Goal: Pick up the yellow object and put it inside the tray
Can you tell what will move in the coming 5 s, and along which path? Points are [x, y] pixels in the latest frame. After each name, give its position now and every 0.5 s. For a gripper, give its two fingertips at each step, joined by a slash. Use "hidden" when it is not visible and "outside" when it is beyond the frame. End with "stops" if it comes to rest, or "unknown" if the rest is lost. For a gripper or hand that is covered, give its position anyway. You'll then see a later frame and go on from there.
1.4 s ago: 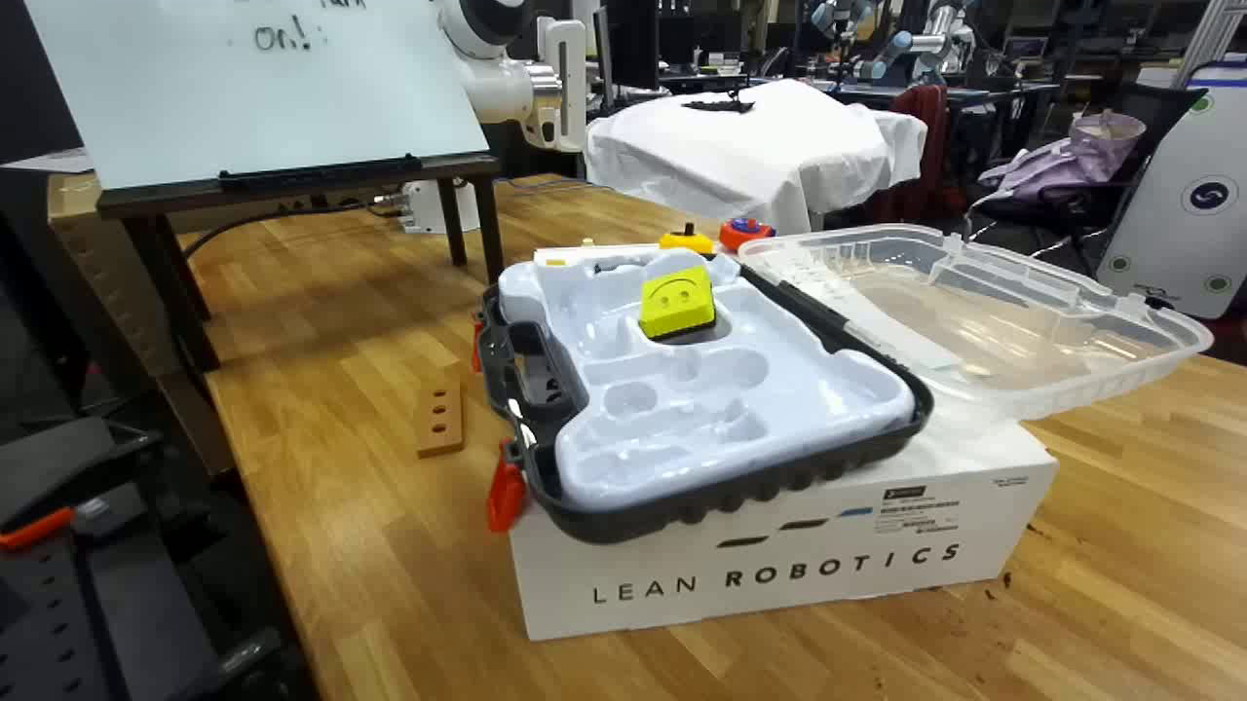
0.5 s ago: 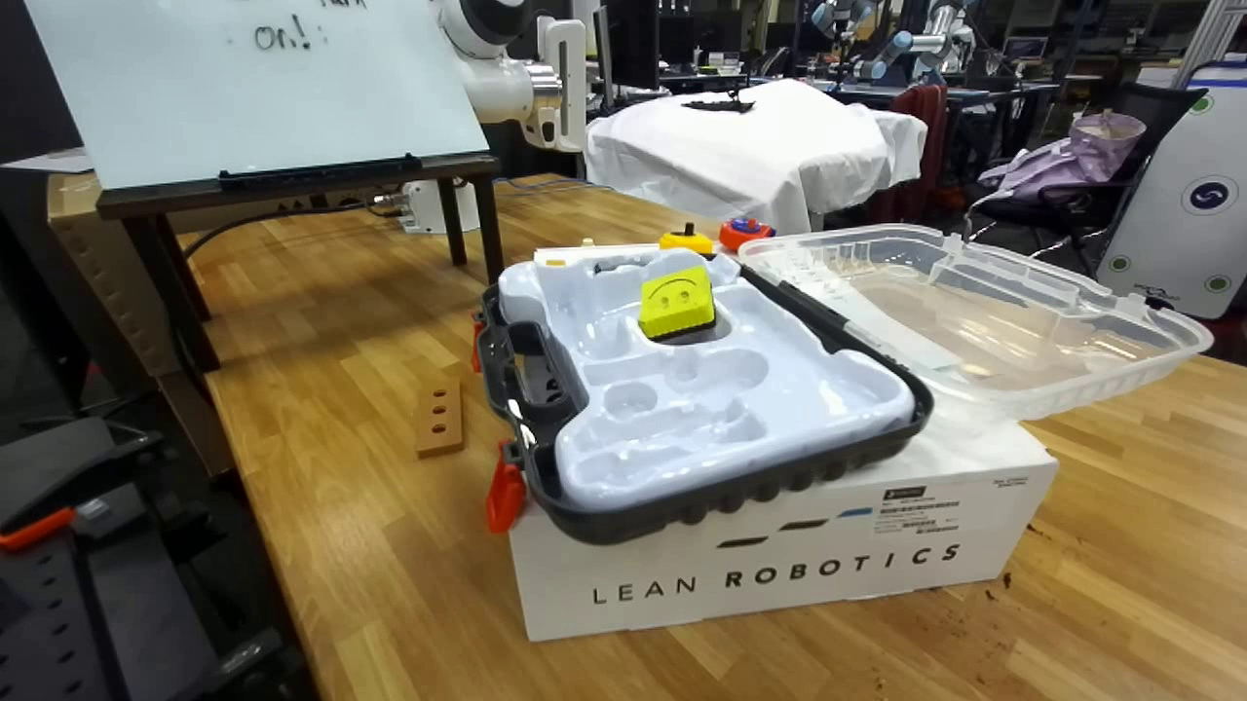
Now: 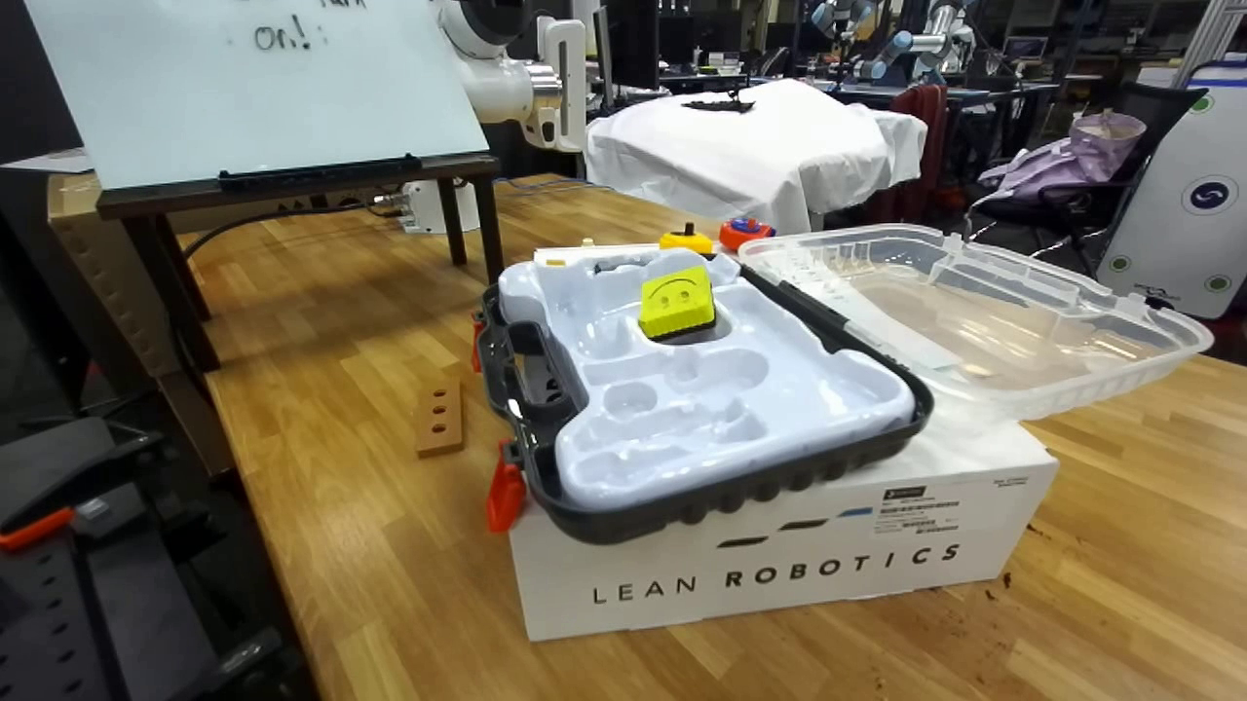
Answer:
gripper: [511, 6]/[468, 1] [512, 9]/[469, 4] [537, 51]/[495, 42] [555, 97]/[519, 85] [556, 96]/[519, 84] [629, 97]/[586, 93] [689, 142]/[645, 136] [700, 179]/[660, 173] [669, 218]/[640, 206] [663, 221]/[638, 207] [675, 237]/[654, 223]

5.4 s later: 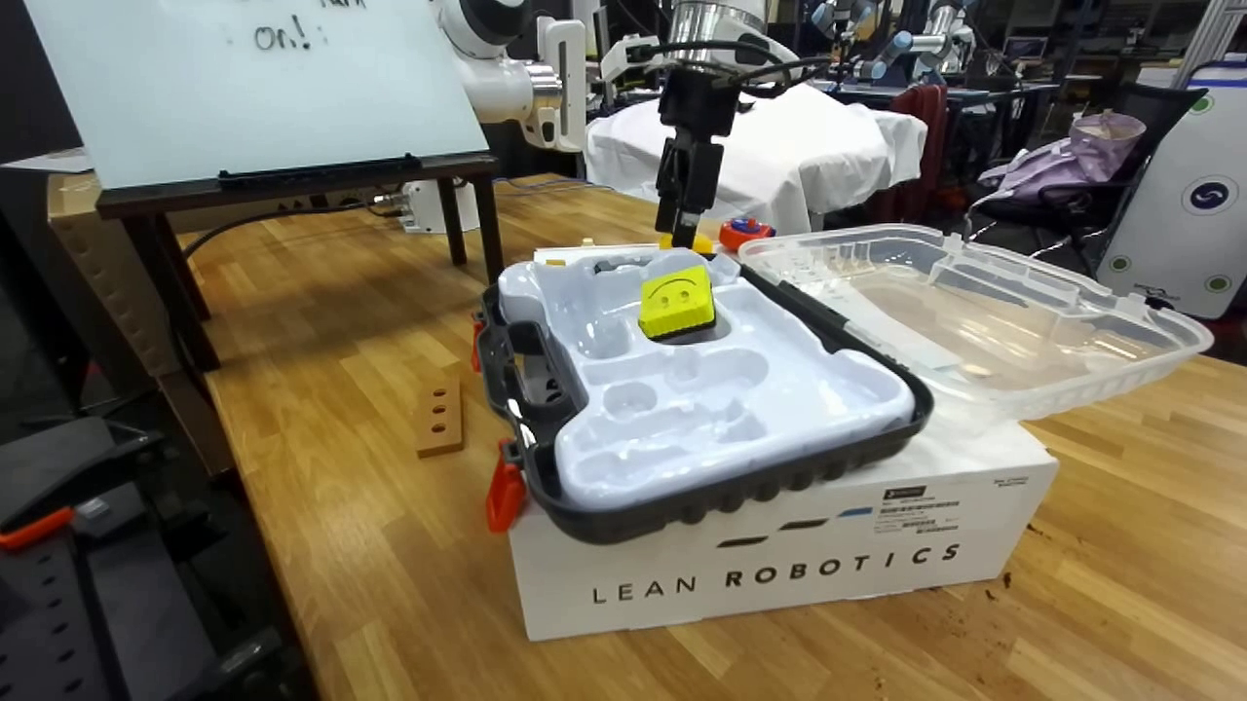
yellow toy with black knob: [686, 243] [686, 243] [686, 243] [686, 243] [686, 243] [684, 243] [684, 243] [689, 217] [676, 191] [610, 167] [203, 197]
gripper: [682, 250]/[664, 235] [690, 242]/[672, 227] [704, 241]/[685, 226] [706, 243]/[688, 225] [703, 250]/[686, 232] [701, 251]/[685, 234] [696, 253]/[684, 239] [703, 228]/[691, 214] [689, 198]/[675, 186] [649, 173]/[639, 163] [614, 222]/[619, 207]

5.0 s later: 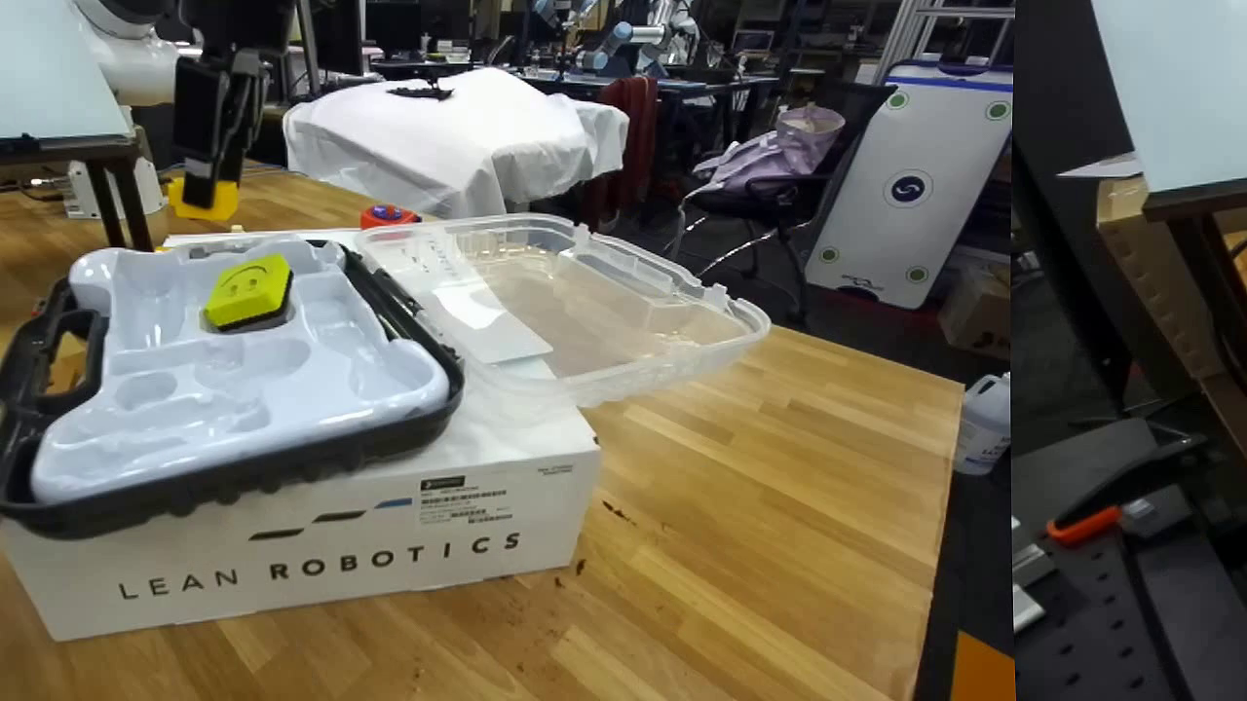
yellow toy with black knob: [203, 197] [339, 219] [475, 241] [585, 259] [586, 258] [589, 265] [592, 279] [594, 292] [592, 304] [591, 317] [590, 319]
gripper: [614, 222]/[619, 207] [600, 255]/[618, 236] [579, 259]/[606, 240] [579, 272]/[610, 252] [579, 271]/[611, 252] [576, 281]/[607, 261] [581, 289]/[612, 269] [595, 303]/[623, 282] [601, 301]/[628, 280] [603, 297]/[635, 269] [624, 275]/[651, 246]

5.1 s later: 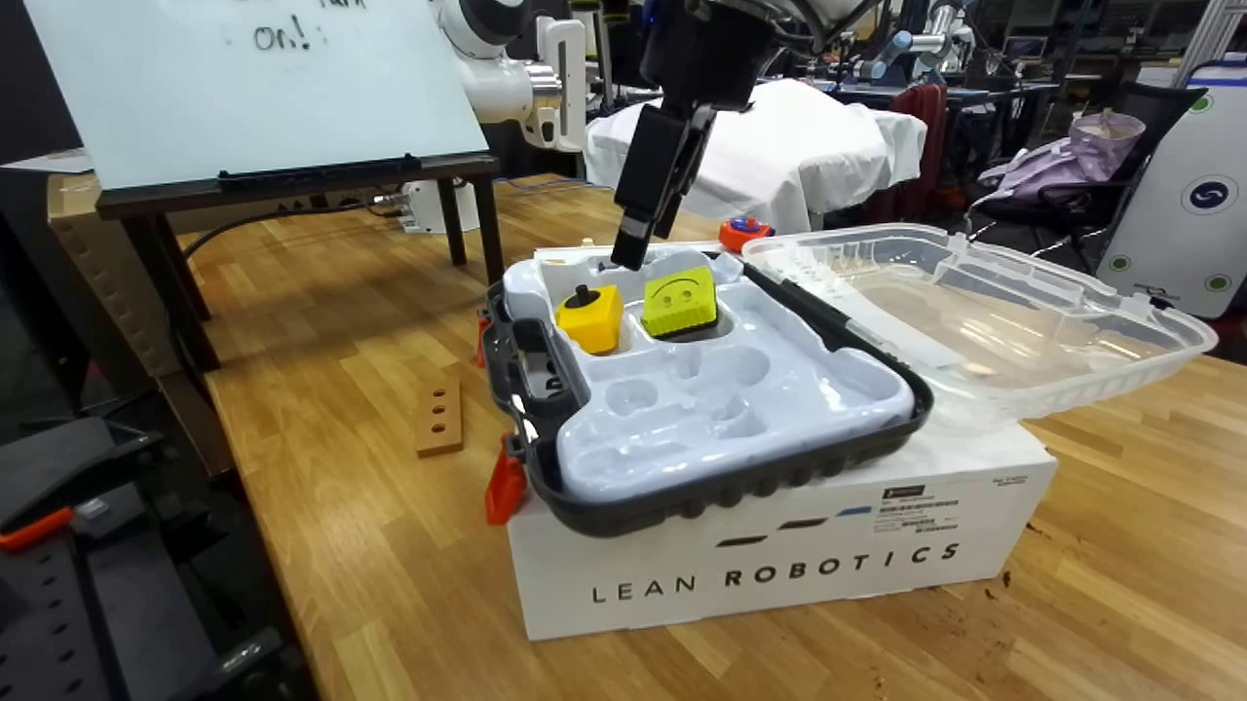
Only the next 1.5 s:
gripper: [628, 267]/[654, 238] [605, 160]/[626, 139] [513, 87]/[542, 66] [437, 30]/[474, 13]

